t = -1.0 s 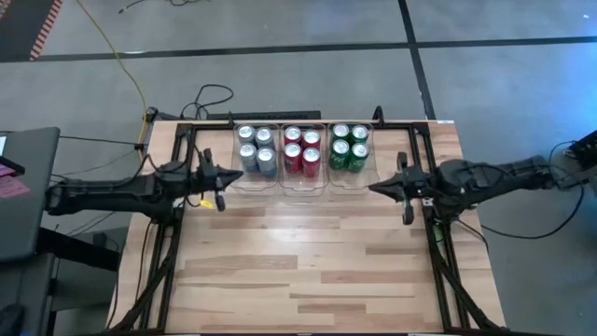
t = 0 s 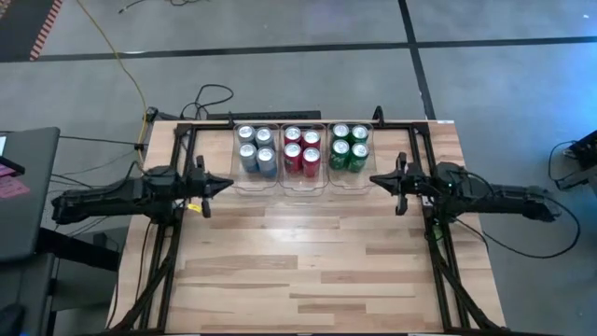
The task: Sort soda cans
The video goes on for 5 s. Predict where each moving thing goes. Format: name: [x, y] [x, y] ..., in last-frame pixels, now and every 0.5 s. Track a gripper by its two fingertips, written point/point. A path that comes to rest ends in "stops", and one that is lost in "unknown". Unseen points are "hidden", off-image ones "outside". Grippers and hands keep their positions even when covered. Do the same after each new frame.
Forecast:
robot's left gripper: [235, 182]/[235, 182] [227, 182]/[227, 182] [229, 184]/[229, 184] [235, 195]/[235, 195] stops
robot's right gripper: [370, 178]/[370, 178] [380, 185]/[380, 185] [375, 188]/[375, 188] [375, 199]/[375, 199] stops

